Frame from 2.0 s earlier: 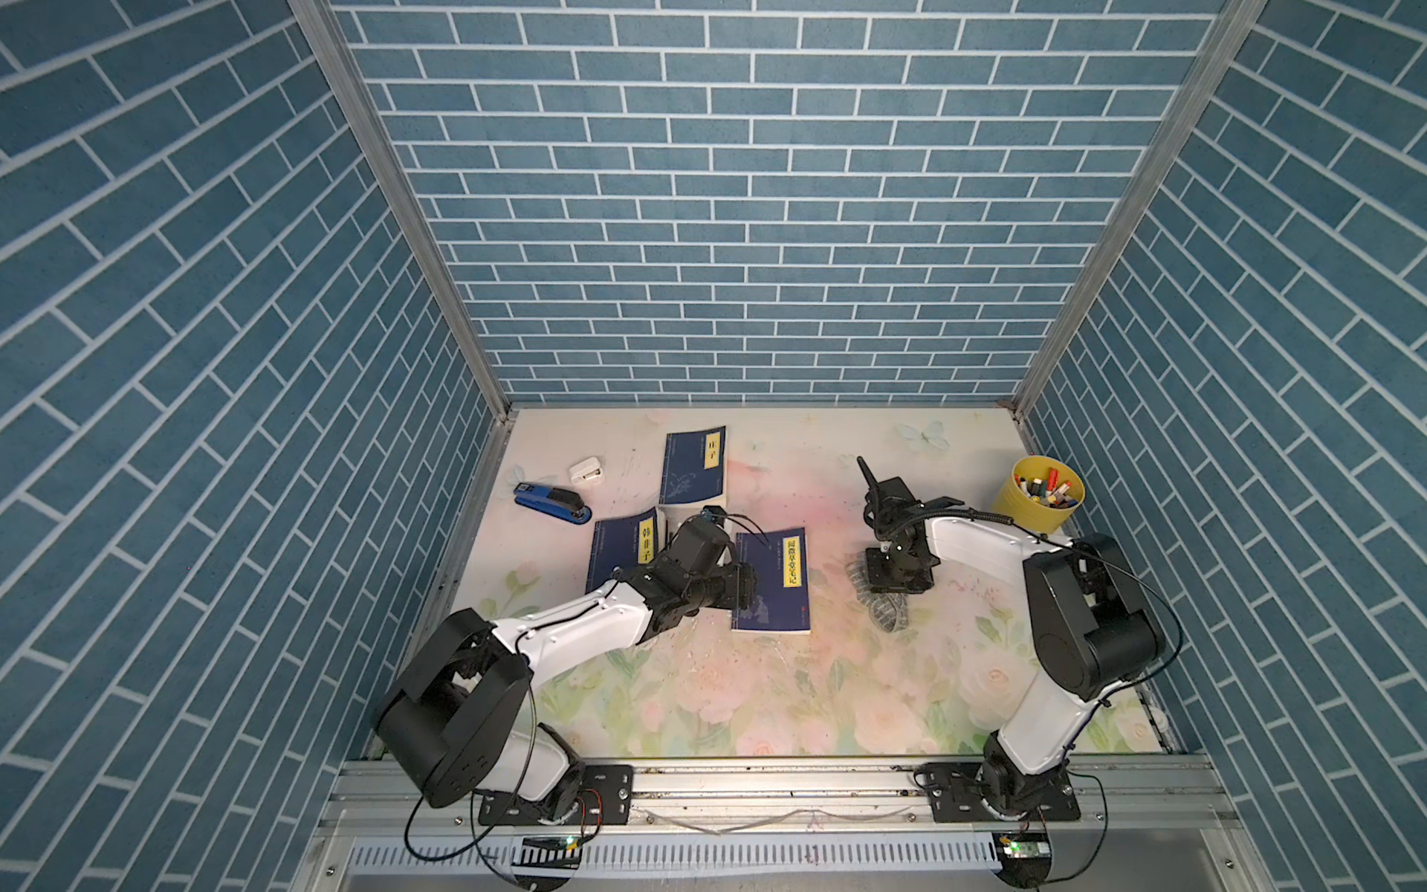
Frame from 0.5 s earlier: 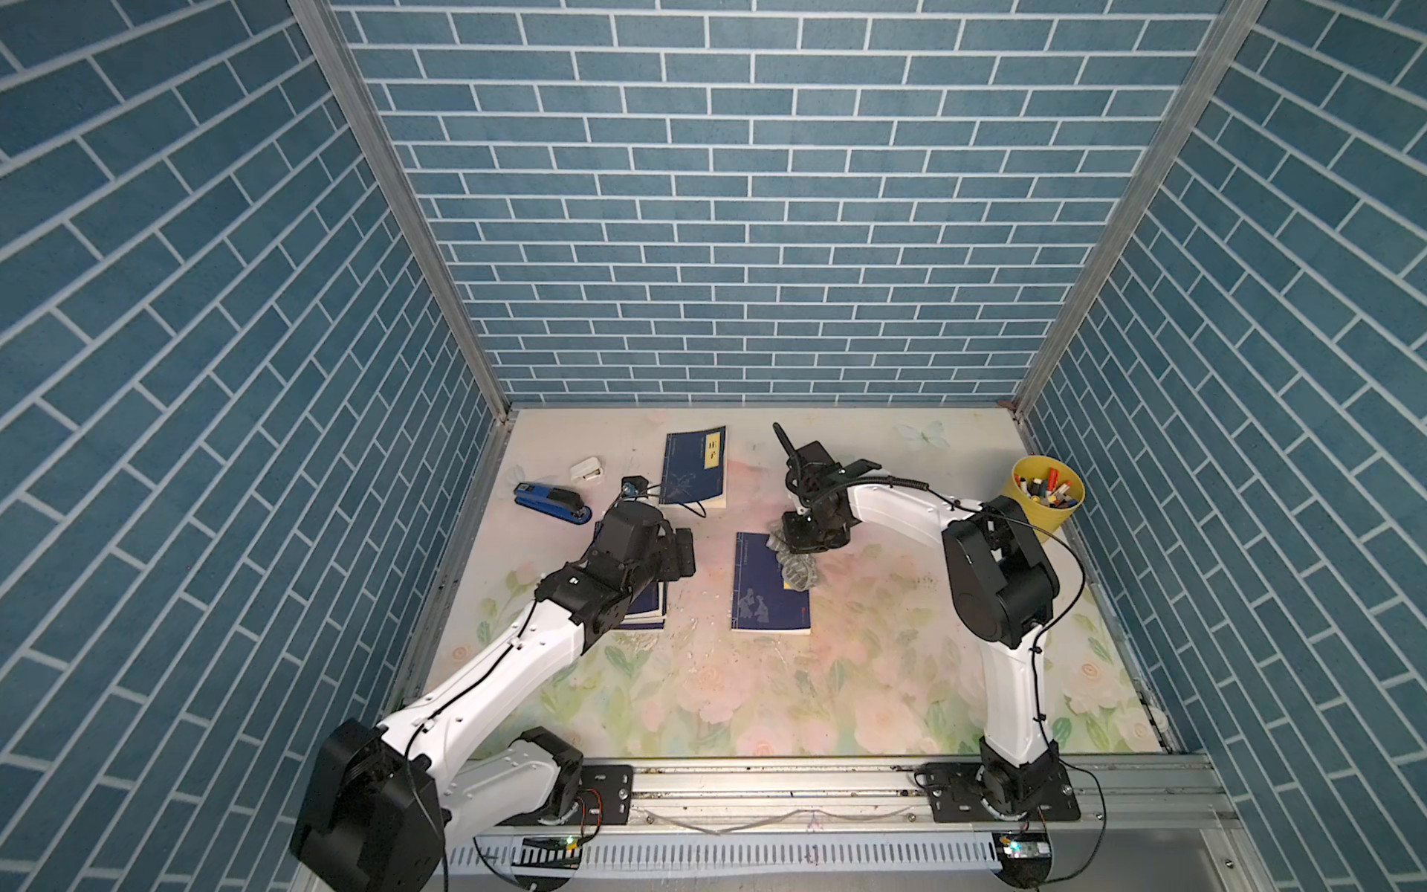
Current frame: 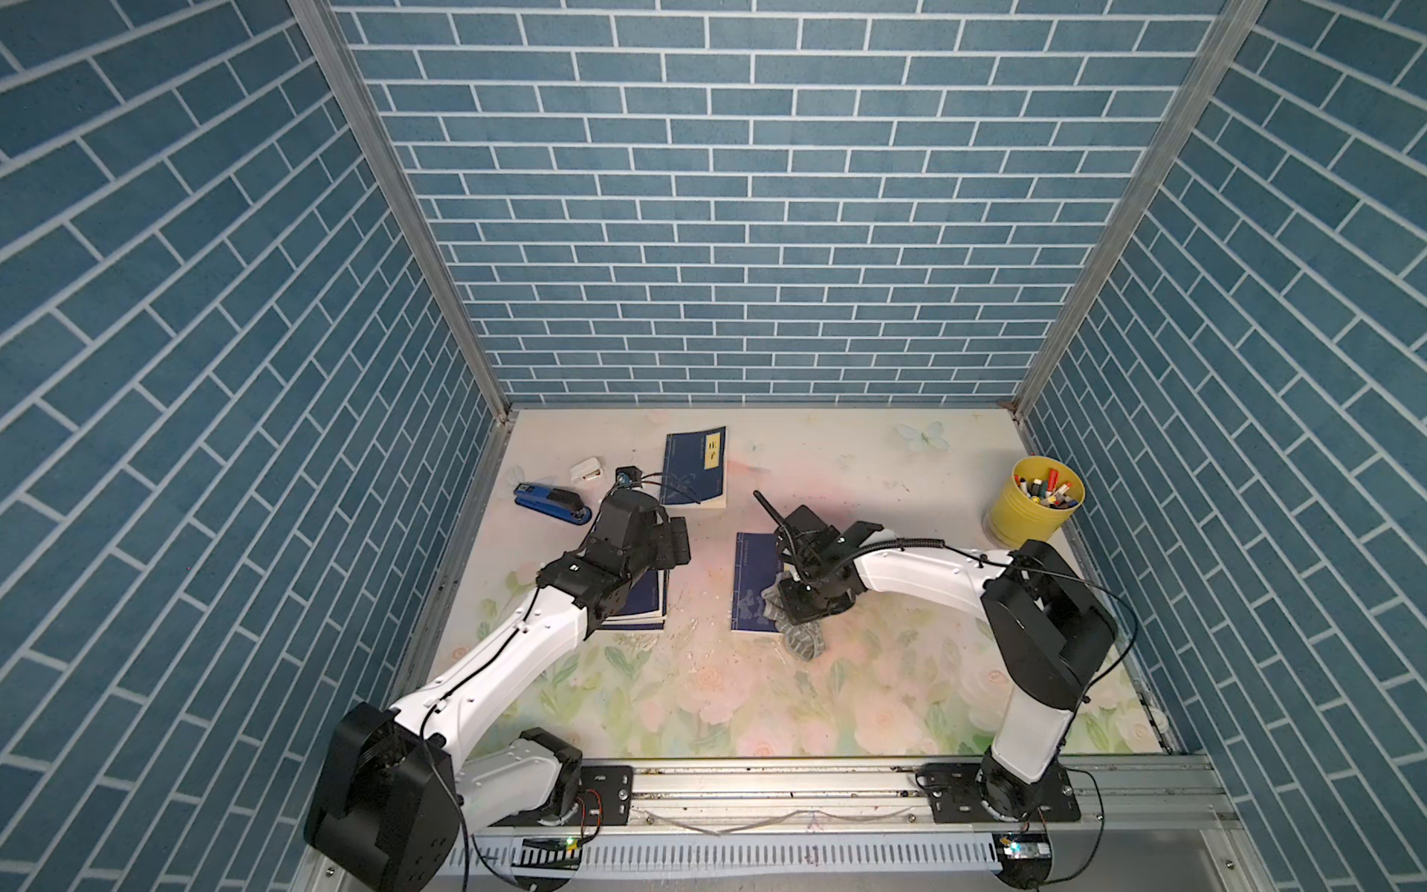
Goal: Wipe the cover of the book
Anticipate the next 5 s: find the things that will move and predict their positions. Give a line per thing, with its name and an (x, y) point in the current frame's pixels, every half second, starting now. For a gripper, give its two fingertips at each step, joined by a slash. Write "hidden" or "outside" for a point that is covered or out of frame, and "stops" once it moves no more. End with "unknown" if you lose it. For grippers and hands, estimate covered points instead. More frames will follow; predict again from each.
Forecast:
grey striped cloth: (794, 620) (791, 610) (782, 592) (774, 581) (765, 588) (754, 571) (747, 584) (745, 563) (745, 583) stops
robot's right gripper: (794, 614)/(797, 614) (787, 557)/(790, 557) (779, 613)/(782, 612) (776, 552)/(779, 551) (763, 611)/(766, 611) (755, 548)/(758, 548) (750, 616)/(753, 615) (746, 549)/(749, 549) (744, 603)/(747, 602) (745, 573)/(748, 572) (757, 578)/(759, 577)

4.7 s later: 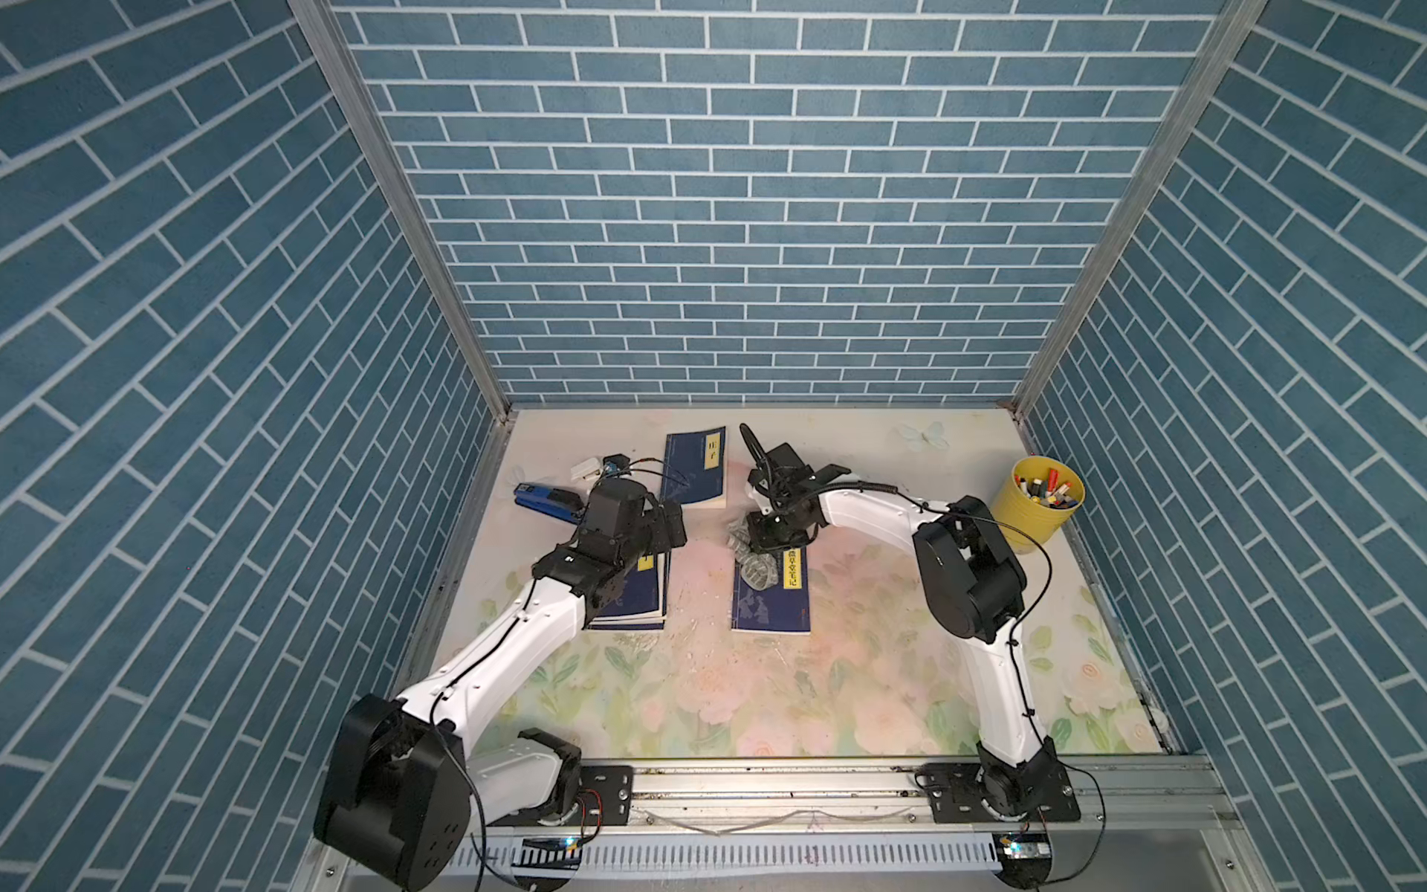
grey striped cloth: (754, 553) (754, 614) (761, 566) (754, 606) (754, 580) (769, 559) (786, 561) (793, 607) (856, 598) (877, 591) (881, 589)
robot's left gripper: (629, 518)/(679, 509) (630, 518)/(680, 508) (630, 518)/(679, 509) (628, 521)/(677, 511) (631, 519)/(679, 510) (630, 522)/(679, 512) (637, 530)/(685, 521) (638, 536)/(686, 528) (652, 533)/(698, 525) (675, 541)/(721, 536) (684, 547)/(729, 544)
robot's right gripper: (750, 550)/(753, 550) (753, 618)/(756, 617) (757, 557)/(760, 557) (749, 597)/(752, 595) (753, 574)/(756, 574) (770, 597)/(773, 596) (787, 573)/(790, 572) (790, 602)/(793, 602) (854, 595)/(857, 595) (872, 570)/(897, 569) (843, 564)/(870, 561)

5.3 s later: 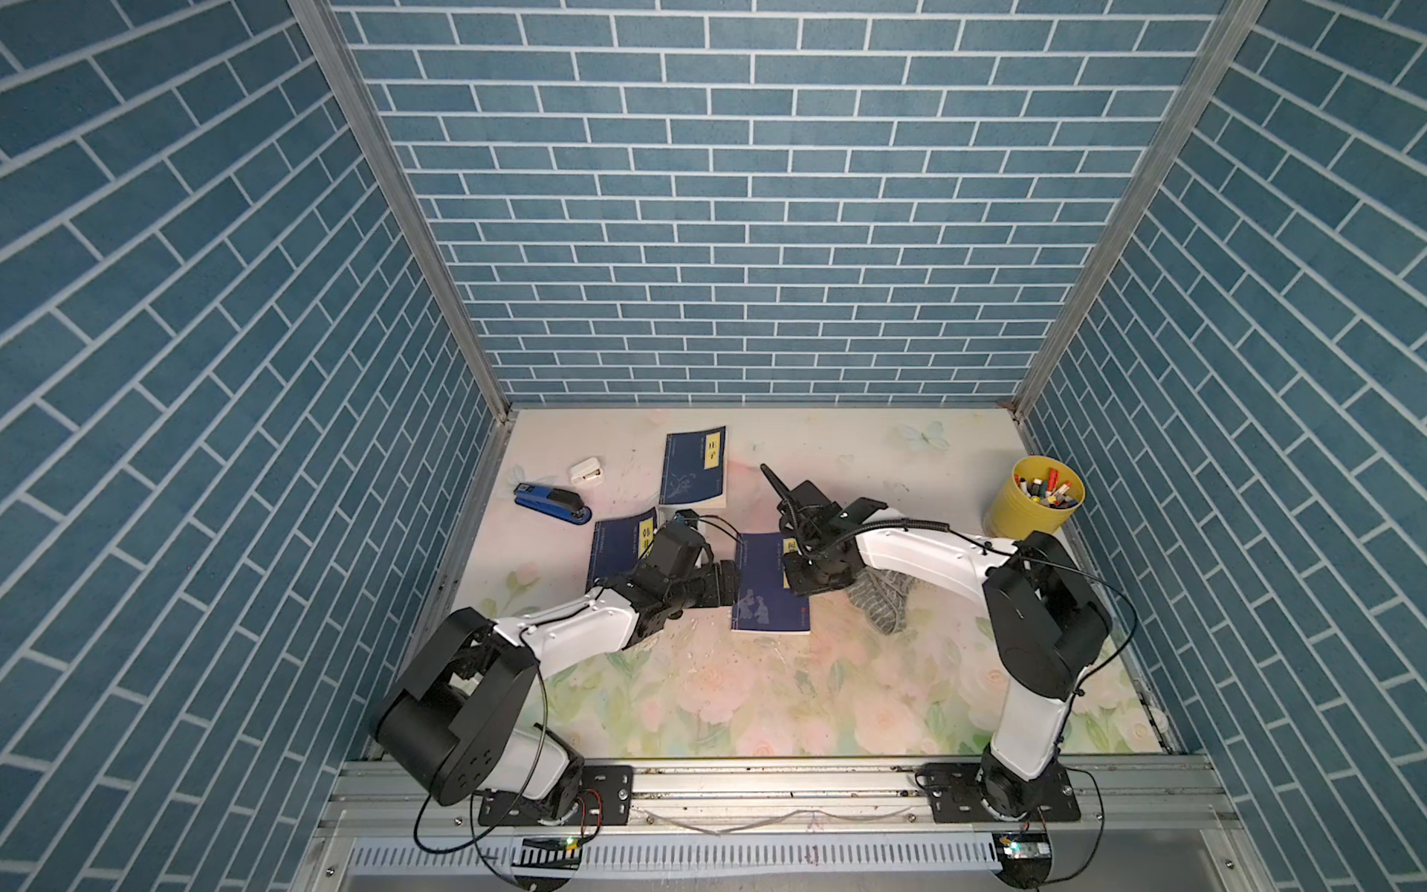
thin navy book with yellow label: (771, 580) (769, 580) (767, 584) (764, 579) (758, 570) (743, 566) (660, 539) (632, 544) (624, 555) stops
robot's left gripper: (697, 578)/(740, 576) (711, 591)/(748, 589) (729, 594)/(757, 591) (731, 581)/(755, 577) (747, 561)/(760, 559) (735, 559)/(740, 559) (640, 522)/(644, 520) (601, 525)/(605, 523) (595, 544)/(599, 542) stops
robot's right gripper: (793, 586)/(812, 583) (794, 591)/(805, 590) (796, 591)/(800, 591) (795, 592)/(797, 592) (785, 600)/(786, 600) (775, 595)/(786, 595) (773, 568)/(798, 567) stops

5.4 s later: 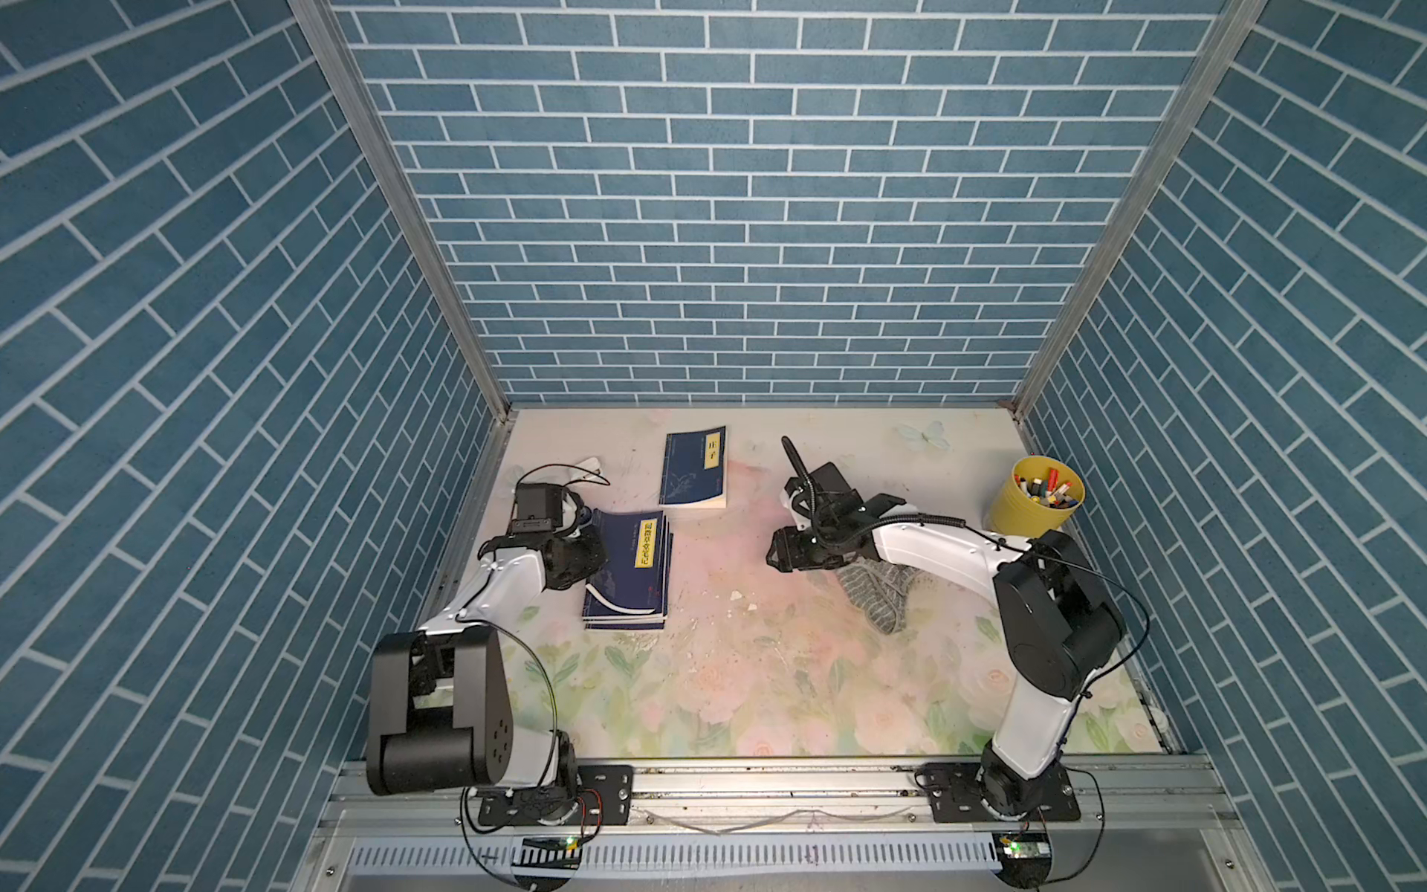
thick blue book with yellow label: (693, 466) (693, 466) (693, 466) (693, 466) (693, 466) (693, 466) (693, 466) (703, 469) (723, 484) (754, 520) (782, 591)
robot's left gripper: (602, 558)/(606, 555) (605, 558)/(610, 555) (598, 565)/(611, 559) (586, 560)/(611, 551) (585, 527)/(623, 514) (625, 465)/(653, 455) (652, 466)/(676, 458) (668, 469)/(682, 465) (684, 472)/(693, 470) (722, 516)/(731, 514) (747, 598)/(757, 597)
robot's right gripper: (768, 559)/(793, 557) (767, 557)/(792, 555) (767, 557)/(792, 555) (767, 558)/(792, 556) (754, 538)/(780, 536) (720, 481)/(744, 481) (717, 489)/(735, 490) (722, 488)/(737, 489) (735, 493)/(742, 493) (778, 537)/(786, 537) (813, 628)/(822, 626)

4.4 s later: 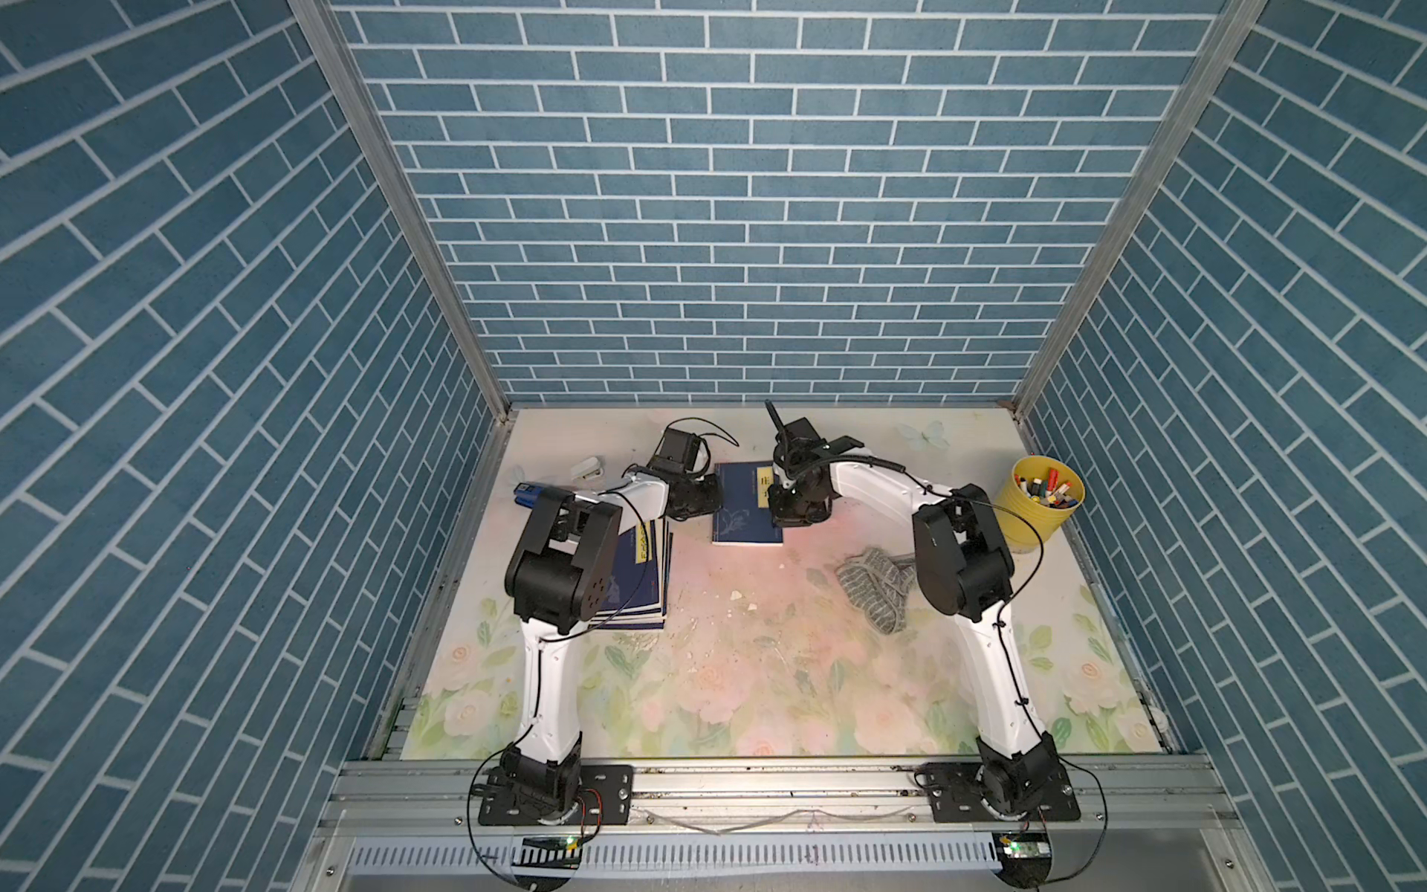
grey striped cloth: (881, 589) (881, 589) (881, 589) (881, 589) (881, 589) (881, 589) (879, 589) (857, 561) (796, 557) (805, 605) (807, 626)
thick blue book with yellow label: (747, 504) (780, 586) (789, 610) stops
robot's left gripper: (716, 502)/(724, 500) (742, 584)/(751, 583) (742, 603)/(761, 602) (724, 578)/(763, 579) (696, 564)/(749, 568) (684, 560)/(735, 562) (682, 560)/(734, 562) (676, 557)/(727, 558) (661, 553)/(713, 553) stops
robot's right gripper: (770, 525)/(777, 525) (805, 613)/(814, 611) (811, 606)/(838, 602) (853, 579)/(900, 575) (852, 588)/(897, 579) (858, 589)/(902, 581) (866, 586)/(883, 585) (862, 566)/(866, 566) (792, 545)/(796, 544) (799, 590)/(803, 589) (813, 634)/(816, 633)

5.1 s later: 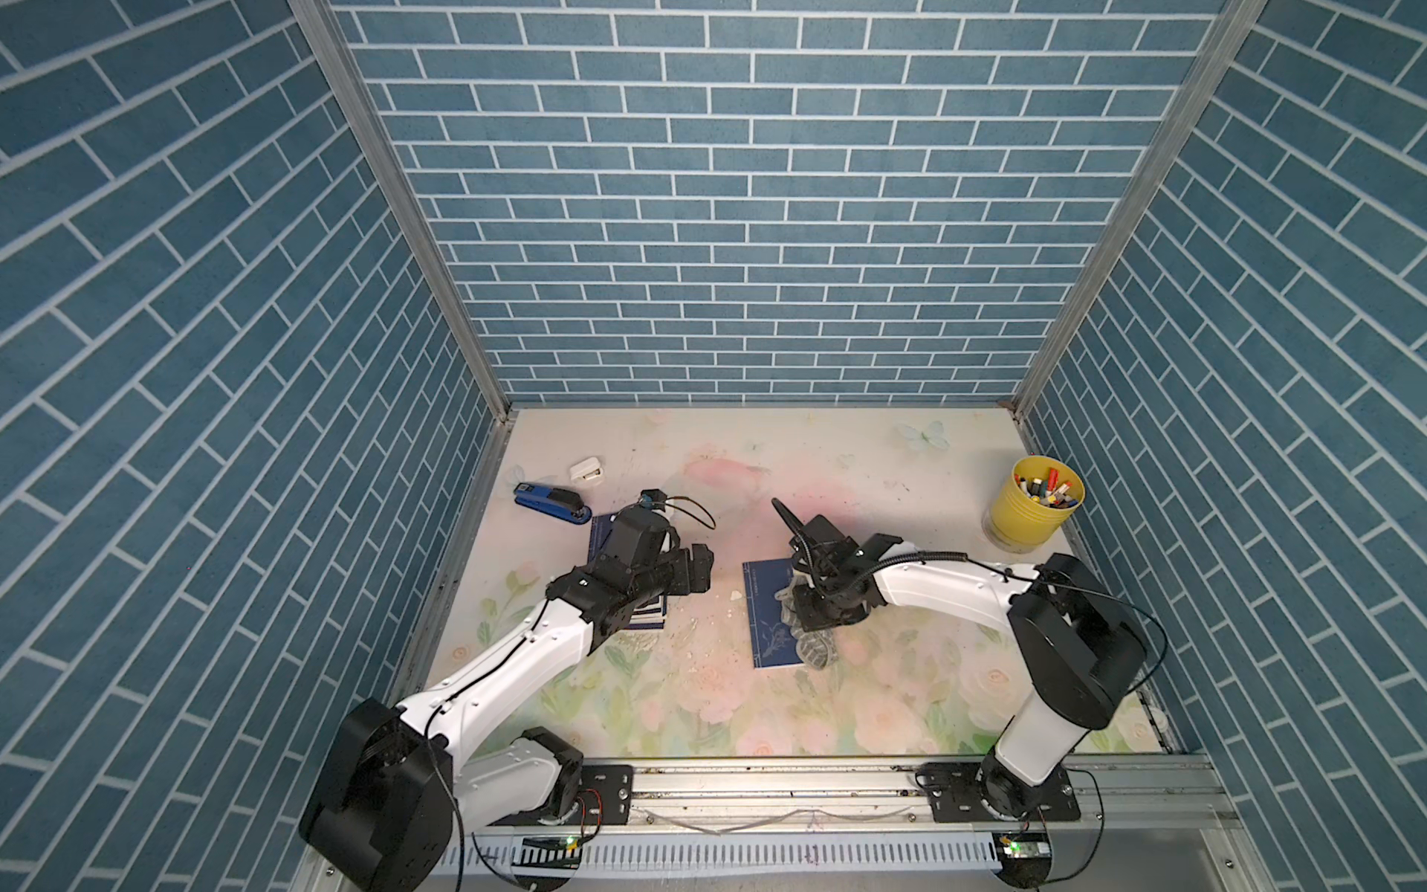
grey striped cloth: (807, 629) (798, 584) (795, 616) (788, 627) (780, 633) (774, 619) (768, 605) (764, 604) (774, 656) (810, 660) (808, 631)
robot's right gripper: (807, 620)/(811, 619) (794, 579)/(797, 579) (801, 630)/(805, 630) (778, 582)/(782, 582) (780, 626)/(784, 626) (757, 591)/(760, 591) (751, 608)/(755, 607) (762, 603)/(766, 602) (771, 662)/(775, 661) (813, 650)/(816, 650) (807, 616)/(811, 616)

